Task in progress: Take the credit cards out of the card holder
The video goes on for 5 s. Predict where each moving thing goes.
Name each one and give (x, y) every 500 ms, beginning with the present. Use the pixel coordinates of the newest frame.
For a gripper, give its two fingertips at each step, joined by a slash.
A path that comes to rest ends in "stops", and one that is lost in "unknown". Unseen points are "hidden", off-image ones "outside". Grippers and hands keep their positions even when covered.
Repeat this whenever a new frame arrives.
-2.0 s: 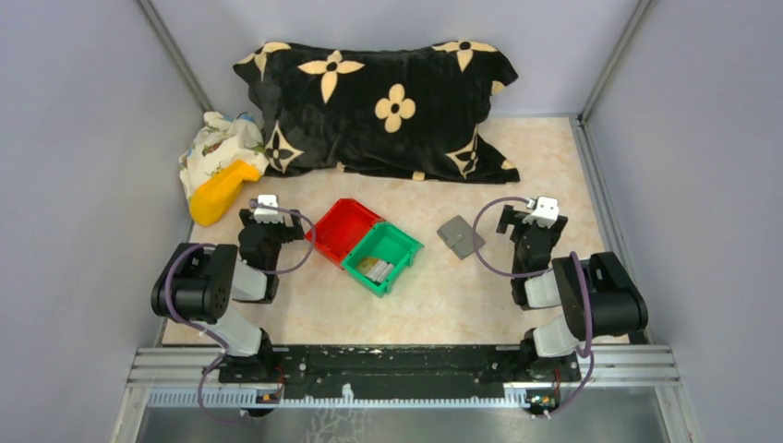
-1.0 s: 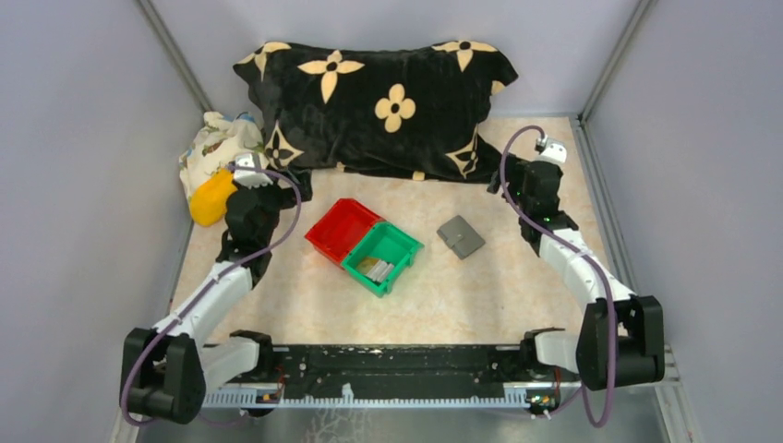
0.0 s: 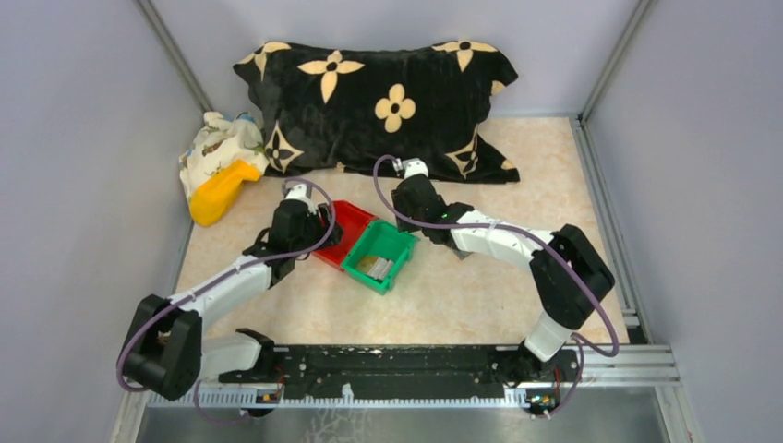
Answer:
red plastic bin: (343, 234) (333, 239) (336, 229) (341, 214) (346, 213) (348, 211) (349, 209) (348, 209) (343, 208) stops
green plastic bin: (379, 256) (374, 252) (365, 256) (356, 256) (355, 257) (355, 257) (352, 253) (351, 253) (346, 253) (340, 253) (335, 252)
stack of cards: (374, 266) (372, 262) (361, 265) (342, 262) (339, 261) (339, 260) (335, 257) (334, 256) (330, 256) (323, 254) (319, 253)
robot's left gripper: (323, 233)/(341, 229) (320, 231)/(341, 226) (320, 218)/(343, 212) (322, 205)/(345, 200) (320, 194)/(343, 188) (324, 231)/(346, 227) (322, 227)/(344, 221) (317, 223)/(340, 217) (314, 237)/(337, 231) (312, 235)/(336, 229) (313, 229)/(336, 222)
robot's right gripper: (398, 219)/(408, 216) (390, 230)/(402, 226) (390, 241)/(402, 237) (396, 248)/(409, 243) (401, 229)/(405, 228) (434, 213)/(434, 213) (440, 219)/(440, 219) (407, 216)/(410, 216) (370, 212)/(370, 212) stops

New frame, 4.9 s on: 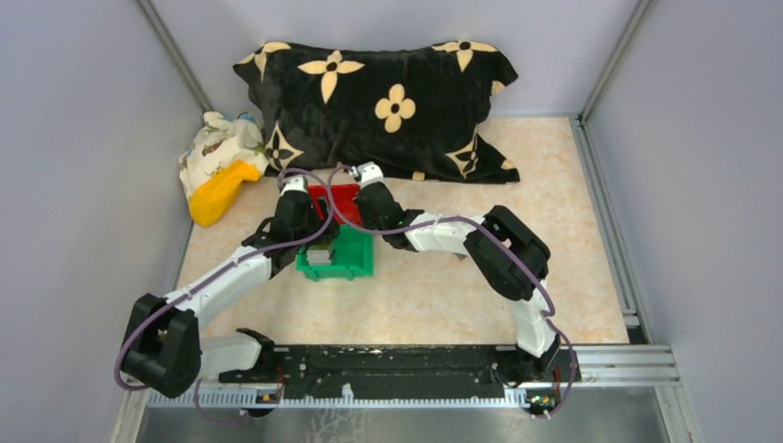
red plastic bin: (339, 207) (346, 209) (352, 213) (356, 217) (365, 227) (365, 226) (365, 226) (364, 224) (362, 219) stops
robot's left gripper: (312, 230)/(336, 224) (314, 226)/(338, 219) (314, 222)/(338, 215) (316, 221)/(341, 213) (321, 208)/(345, 201) (323, 206)/(346, 201) (325, 208)/(348, 203) (326, 208)/(349, 203) (335, 214)/(356, 211) (396, 239)/(419, 245) (401, 242)/(425, 247)
robot's right gripper: (364, 213)/(364, 213) (373, 225)/(373, 225) (361, 205)/(361, 205) (367, 228)/(367, 228) (369, 223)/(369, 223) (382, 208)/(383, 208) (401, 233)/(403, 232) (396, 235)/(398, 234) (413, 213)/(416, 212) (454, 209)/(470, 209) (452, 230)/(465, 230)

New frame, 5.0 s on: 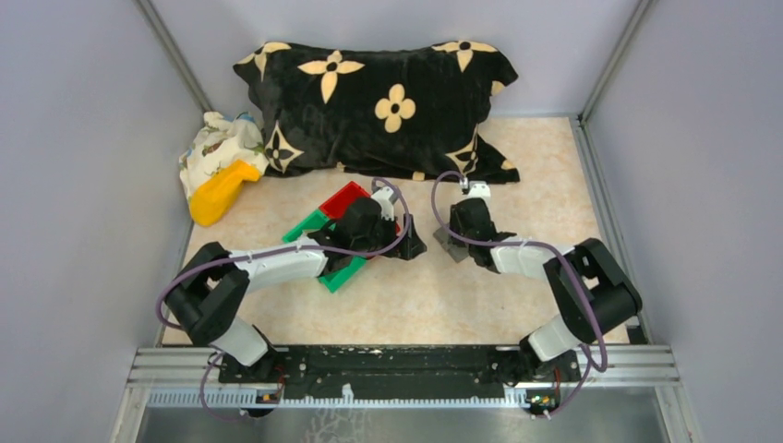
grey card holder: (455, 242) (439, 263) (439, 264) (439, 264) (439, 264) (440, 264) (440, 263) (435, 262) (430, 261) stops
robot's left gripper: (401, 242)/(425, 247) (405, 242)/(428, 248) (425, 256)/(444, 271) (425, 249)/(444, 265) (424, 254)/(441, 269) (434, 259)/(438, 262) (437, 261)/(437, 261) (425, 258)/(425, 258) (417, 252)/(424, 257) (405, 246)/(424, 256) (388, 229)/(418, 243)
robot's right gripper: (452, 231)/(464, 231) (441, 250)/(450, 250) (455, 259)/(455, 259) (456, 266)/(456, 266) (456, 267)/(456, 267) (455, 267)/(455, 267) (454, 267)/(454, 267) (453, 268)/(453, 268) (451, 263)/(455, 262) (448, 251)/(448, 251) (432, 247)/(432, 247)

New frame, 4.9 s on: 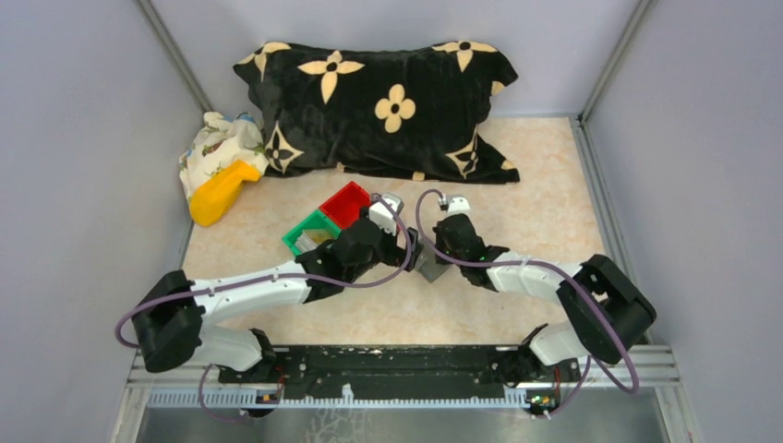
robot's left gripper: (391, 230)/(421, 244) (376, 231)/(408, 242) (371, 232)/(404, 242) (371, 230)/(403, 240) (371, 231)/(404, 240) (372, 232)/(404, 241) (370, 237)/(402, 245) (372, 239)/(403, 247) (378, 238)/(409, 244) (387, 233)/(416, 239) (377, 244)/(407, 248)
robot's right gripper: (436, 246)/(436, 246) (407, 253)/(407, 253) (416, 249)/(416, 249) (426, 246)/(426, 246) (422, 257)/(422, 257) (406, 272)/(406, 272) (406, 281)/(406, 281) (403, 272)/(403, 272) (412, 266)/(413, 266) (418, 255)/(440, 247) (418, 265)/(440, 253)

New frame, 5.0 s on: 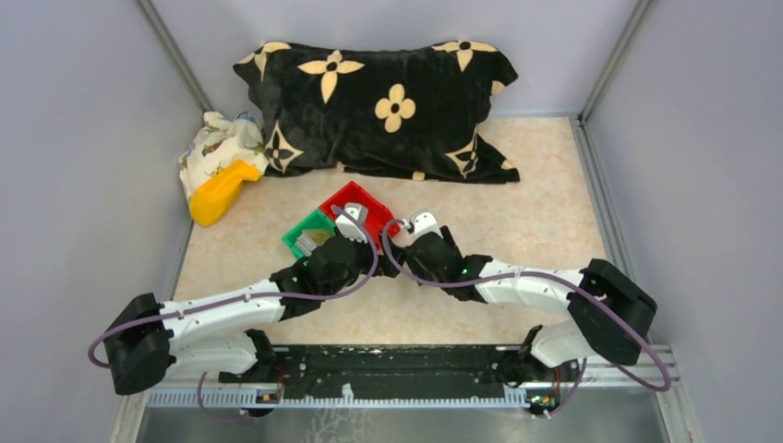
grey card holder: (423, 263) (423, 263) hidden hidden (427, 245) (427, 252) (429, 251) (436, 251) (441, 254) (445, 257) (445, 258)
robot's left gripper: (377, 244)/(406, 249) (372, 246)/(402, 251) (370, 247)/(400, 252) (369, 247)/(400, 252) (368, 248)/(399, 253) (370, 249)/(400, 254) (374, 252)/(404, 258) (391, 243)/(420, 251) (409, 240)/(438, 249) (422, 244)/(448, 254) (429, 251)/(455, 262)
robot's right gripper: (419, 265)/(440, 253) (421, 264)/(443, 251) (423, 263)/(442, 252) (434, 255)/(436, 254) (444, 240)/(444, 240) (442, 241)/(442, 241) (451, 247)/(451, 247) (461, 251)/(461, 251) (470, 260)/(470, 260) stops

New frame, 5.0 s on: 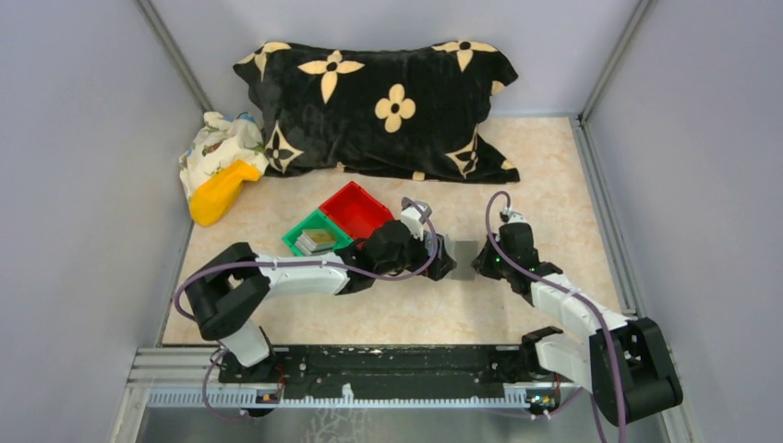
grey card holder: (445, 258) (448, 260) (449, 257) (450, 256) (452, 256) (452, 256) (453, 256) (454, 257) (456, 259) (456, 261) (462, 261)
robot's left gripper: (429, 252)/(455, 263) (433, 253)/(459, 265) (435, 255)/(461, 266) (435, 255)/(461, 266) (440, 257)/(464, 270) (445, 254)/(469, 267) (439, 257)/(464, 269) (444, 261)/(468, 272) (460, 260)/(483, 270) (465, 265)/(486, 274) (471, 268)/(491, 275)
robot's right gripper: (474, 263)/(474, 263) (474, 266)/(474, 266) (473, 262)/(481, 264) (473, 252)/(481, 254) (476, 259)/(478, 260) (476, 259)/(477, 259) (476, 261)/(477, 261) (476, 263)/(477, 263) (474, 264)/(477, 265) (478, 268)/(485, 270) (484, 269)/(490, 271)

